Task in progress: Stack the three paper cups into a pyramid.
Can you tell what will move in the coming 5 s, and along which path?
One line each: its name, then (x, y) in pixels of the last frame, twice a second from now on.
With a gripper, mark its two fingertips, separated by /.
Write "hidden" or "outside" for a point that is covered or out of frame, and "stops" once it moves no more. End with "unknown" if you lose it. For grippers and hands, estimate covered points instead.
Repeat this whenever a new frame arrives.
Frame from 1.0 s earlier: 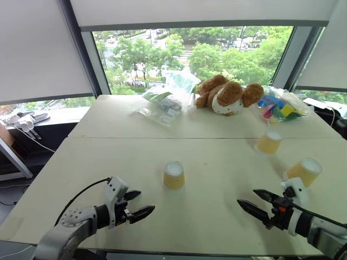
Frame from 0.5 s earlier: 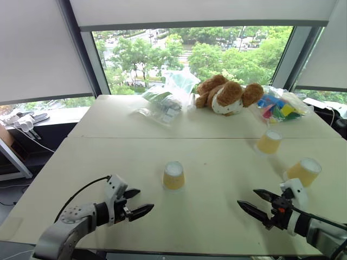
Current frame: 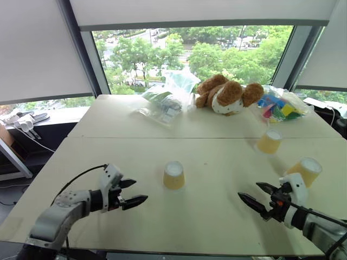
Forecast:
yellow paper cup: (174, 176) (170, 176) (169, 176) (168, 176) (168, 176) stops
yellow paper cup: (303, 173) (296, 171) (294, 169) (273, 170) (239, 173) (216, 177) (216, 177) (214, 176) stops
yellow paper cup: (268, 142) (262, 140) (260, 139) (260, 139) (259, 139) (259, 139) (259, 139) (256, 138) (253, 137) (252, 132) (244, 178)
left gripper: (137, 181)/(148, 196) (155, 160)/(159, 180) (160, 160)/(165, 183) (161, 162)/(166, 184) (160, 162)/(165, 185) (161, 165)/(166, 188) (159, 164)/(164, 186) (158, 166)/(164, 188) stops
right gripper: (237, 192)/(255, 183) (282, 164)/(311, 160) (285, 159)/(312, 158) (265, 161)/(286, 158) (234, 165)/(250, 158) (205, 178)/(221, 162) (227, 140)/(246, 128) (235, 135)/(252, 127) (242, 131)/(258, 126) (246, 125)/(260, 122) (237, 174)/(253, 162)

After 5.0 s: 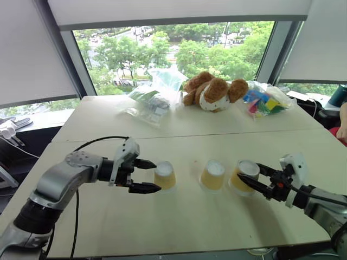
yellow paper cup: (165, 177) (165, 177) (166, 176) (167, 176) (170, 175) (171, 175) (173, 164) (203, 134) (240, 147) (241, 155) (241, 160)
yellow paper cup: (244, 178) (236, 179) (239, 180) (241, 181) (243, 182) stops
left gripper: (157, 166)/(162, 188) (156, 166)/(160, 189) (155, 167)/(159, 188) (152, 162)/(158, 182) (155, 156)/(162, 175) (170, 160)/(175, 178) (178, 149)/(182, 163) (208, 117)/(213, 132) (250, 130)/(254, 149) (252, 139)/(255, 160) (254, 144)/(256, 167)
right gripper: (237, 174)/(253, 162) (229, 177)/(243, 164) (228, 183)/(245, 165) (241, 179)/(255, 159) (244, 173)/(258, 151) (232, 182)/(244, 160) (229, 186)/(241, 164) (243, 187)/(259, 168) (256, 189)/(277, 174) (255, 191)/(278, 177) (255, 191)/(279, 178)

